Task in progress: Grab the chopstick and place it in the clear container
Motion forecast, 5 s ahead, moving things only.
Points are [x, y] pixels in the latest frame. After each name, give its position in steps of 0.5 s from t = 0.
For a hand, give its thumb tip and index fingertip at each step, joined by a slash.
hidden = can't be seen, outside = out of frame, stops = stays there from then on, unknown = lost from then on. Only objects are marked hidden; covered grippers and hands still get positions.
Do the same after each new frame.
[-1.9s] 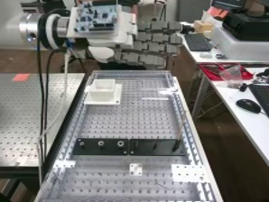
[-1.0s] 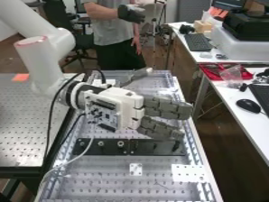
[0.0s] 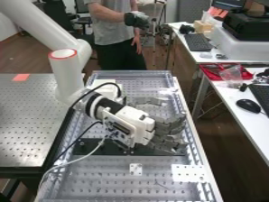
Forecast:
five-fingered robot hand: [166, 103]/[185, 114] [169, 106]/[186, 115] [173, 108]/[187, 115] [176, 110]/[187, 116] [177, 110]/[189, 116] [178, 110]/[190, 116] [180, 110]/[190, 116] [181, 111]/[189, 116] [183, 112]/[189, 116] stops
human hand, gloved on the left: [145, 14]/[150, 20] [147, 16]/[152, 22] [149, 17]/[153, 23] [150, 18]/[154, 23] [150, 18]/[154, 23] [151, 19]/[154, 23] stops

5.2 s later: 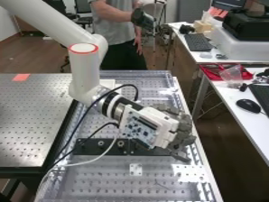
five-fingered robot hand: [182, 113]/[186, 116] [182, 113]/[187, 116] [183, 113]/[188, 116] [183, 112]/[189, 115] [183, 112]/[188, 115] [183, 113]/[188, 116] [183, 114]/[188, 117] [183, 114]/[188, 117] [184, 113]/[189, 115] [188, 108]/[194, 110] [192, 96]/[198, 98]
human hand, gloved on the left: [152, 20]/[154, 23] [152, 20]/[154, 23] [152, 19]/[155, 23] [153, 19]/[155, 23] [152, 19]/[154, 23] [152, 20]/[154, 23] [152, 20]/[154, 24] [152, 20]/[154, 24] [153, 19]/[155, 22] [153, 14]/[156, 17] [152, 7]/[154, 9]

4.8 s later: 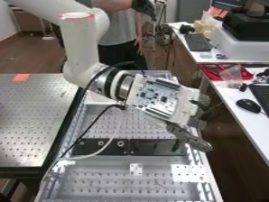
wooden chopstick: [190, 121] [192, 105] [179, 78] [167, 66] [157, 60] [151, 71] [149, 78] [148, 81] stops
five-fingered robot hand: [191, 102]/[198, 104] [192, 87]/[198, 89] [178, 60]/[184, 62] [168, 50]/[174, 51] [161, 46]/[166, 48] [158, 58]/[163, 60] [158, 67]/[162, 69] [158, 72]/[162, 74] [159, 74]/[164, 76] [160, 74]/[166, 76] [158, 73]/[165, 77]
human hand, gloved on the left: [153, 10]/[155, 13] [150, 1]/[153, 3] outside outside outside outside outside outside outside outside outside

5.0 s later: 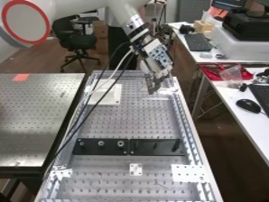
wooden chopstick: [150, 82] [151, 82] [152, 81] [155, 90] stops
five-fingered robot hand: [158, 73]/[165, 77] [157, 71]/[167, 75] [158, 64]/[171, 69] [156, 61]/[171, 65] [151, 55]/[168, 58] [145, 46]/[166, 45] [142, 38]/[167, 34] [139, 31]/[166, 23] [137, 27]/[167, 12] [138, 25]/[173, 4] [142, 25]/[184, 2]
human hand, bare on the right: outside outside outside outside outside outside outside outside [158, 38]/[164, 44] [179, 39]/[188, 42] [186, 42]/[196, 44]

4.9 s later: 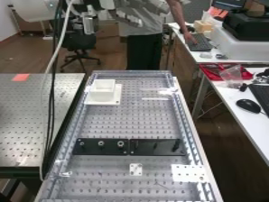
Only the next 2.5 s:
five-fingered robot hand: [141, 24]/[182, 1] [146, 29]/[195, 3] [149, 28]/[198, 4] [148, 30]/[197, 8] [147, 32]/[196, 12] [146, 34]/[196, 16]
human hand, bare on the right: [186, 42]/[196, 44] [187, 42]/[197, 44] [187, 41]/[198, 42] [187, 40]/[198, 41] [187, 38]/[198, 40] [187, 37]/[198, 39]

